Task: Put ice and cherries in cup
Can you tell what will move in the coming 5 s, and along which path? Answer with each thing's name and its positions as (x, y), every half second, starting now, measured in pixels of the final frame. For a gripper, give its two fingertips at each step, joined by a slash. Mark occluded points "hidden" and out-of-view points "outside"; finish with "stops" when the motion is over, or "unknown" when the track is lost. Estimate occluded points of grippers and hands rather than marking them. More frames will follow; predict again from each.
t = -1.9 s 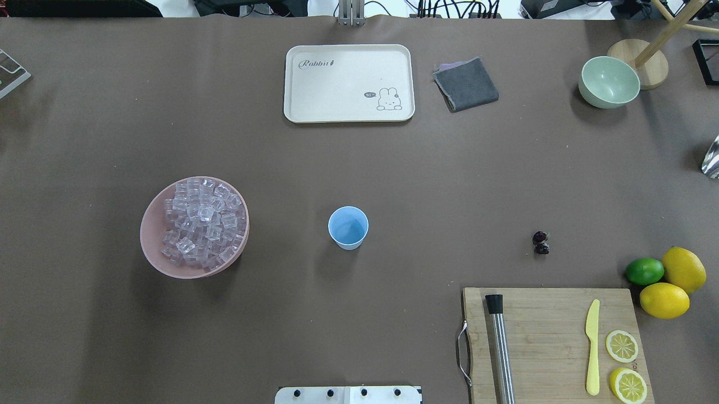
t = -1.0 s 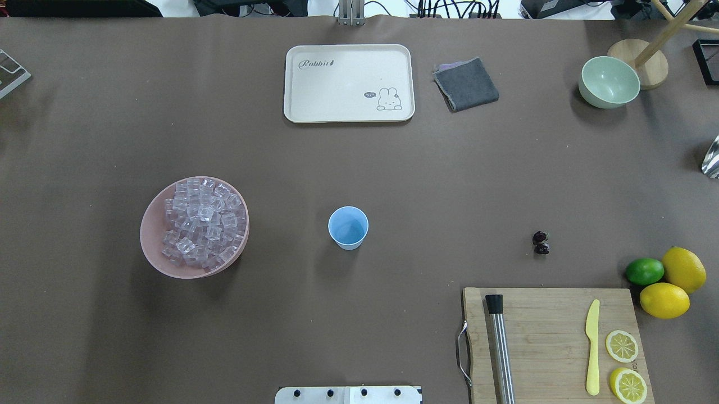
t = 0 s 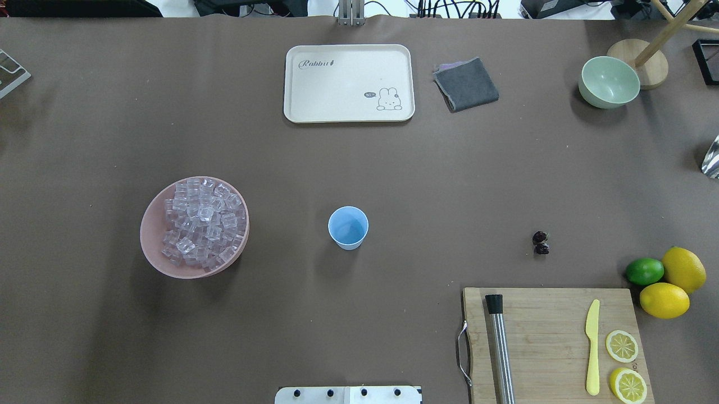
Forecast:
robot's left gripper: outside outside outside outside/(17, 146) (90, 158)/(128, 169) (156, 175)/(199, 182) (183, 205)/(227, 212) (195, 220)/(232, 225) (195, 218)/(225, 223) stops

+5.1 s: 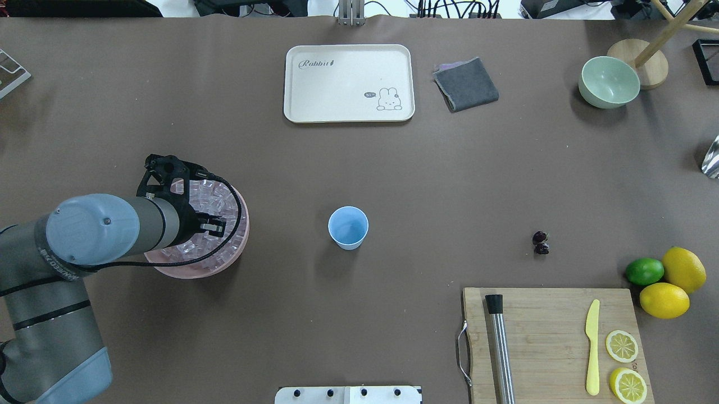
clear ice cube: (218, 226) (217, 224) (217, 222) (218, 221) (236, 201) (280, 200) (327, 202) (348, 209) (354, 214) (351, 231) (349, 238)
robot's left gripper: (199, 216)/(220, 221) (197, 211)/(216, 215) (198, 211)/(217, 215) (205, 211)/(215, 213) (223, 199)/(234, 200) (277, 187)/(288, 186) (313, 195)/(324, 193) (337, 217)/(347, 215) (340, 217)/(350, 214) (339, 219)/(351, 216) (323, 220)/(358, 213)

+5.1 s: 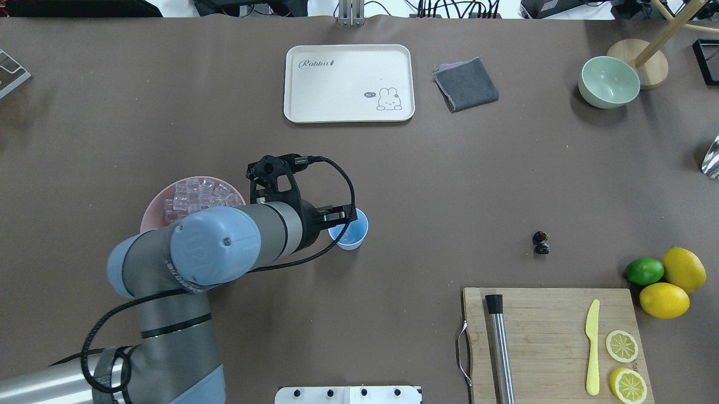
clear ice cube: hidden (187, 248) (187, 248) (187, 248) (187, 248) (187, 249) (189, 252) (192, 251) (199, 246) (271, 220) (321, 208)
robot's left gripper: (316, 219)/(351, 212) (230, 212)/(265, 210) (176, 218)/(211, 222) (171, 224)/(203, 230) (174, 231)/(204, 238) (173, 236)/(202, 244) (173, 238)/(197, 246) (183, 240)/(194, 243) (195, 238)/(205, 241) (263, 220)/(274, 219) (314, 211)/(324, 209)

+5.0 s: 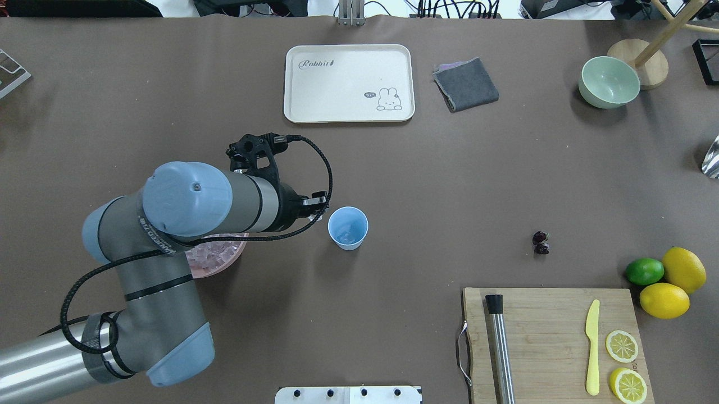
clear ice cube: (318, 208) (343, 214) (347, 221) (347, 226) (342, 233) stops
robot's left gripper: (310, 211)/(320, 209) (332, 217)/(342, 214) (336, 225)/(347, 223) (329, 227)/(353, 222) (294, 229)/(336, 222) (216, 216)/(259, 216) (168, 200)/(210, 204) (166, 198)/(205, 202) (168, 201)/(207, 206) (173, 207)/(211, 212) (177, 209)/(211, 214)

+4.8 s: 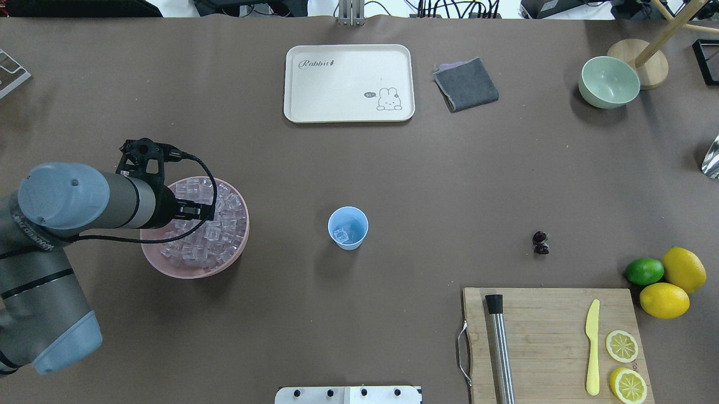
clear ice cube: (206, 212) (205, 213) (205, 213) (206, 212) (209, 212) (238, 214) (286, 217) (333, 221) (355, 222) (354, 224) (348, 226)
robot's left gripper: (176, 208)/(211, 213) (179, 210)/(210, 214) (186, 210)/(209, 213) (188, 209)/(211, 212) (190, 209)/(213, 212) (221, 206)/(244, 207) (274, 207)/(298, 205) (320, 225)/(344, 221) (332, 225)/(356, 221) (333, 225)/(357, 221) (324, 227)/(364, 220)

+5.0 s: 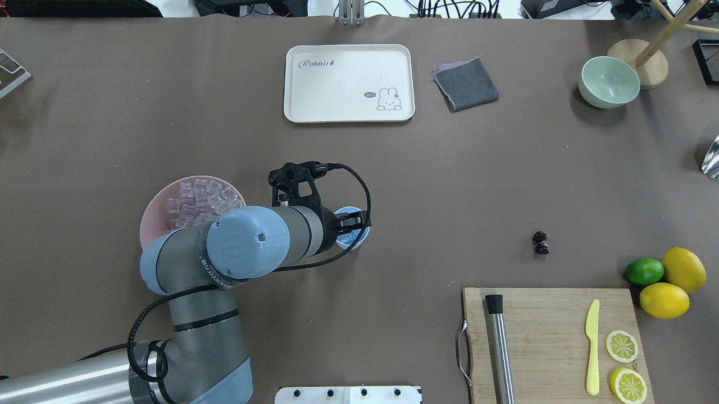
robot's left gripper: (326, 227)/(363, 220) (320, 225)/(362, 217) (261, 209)/(309, 204) (139, 174)/(191, 183) outside/(19, 164) outside outside stops
robot's right gripper: outside outside outside (642, 135)/(685, 135) (605, 141)/(648, 142) (555, 150)/(599, 153) (526, 181)/(570, 182) (540, 213)/(583, 214) (538, 235)/(571, 235) (542, 238)/(559, 239) (537, 236)/(539, 236)

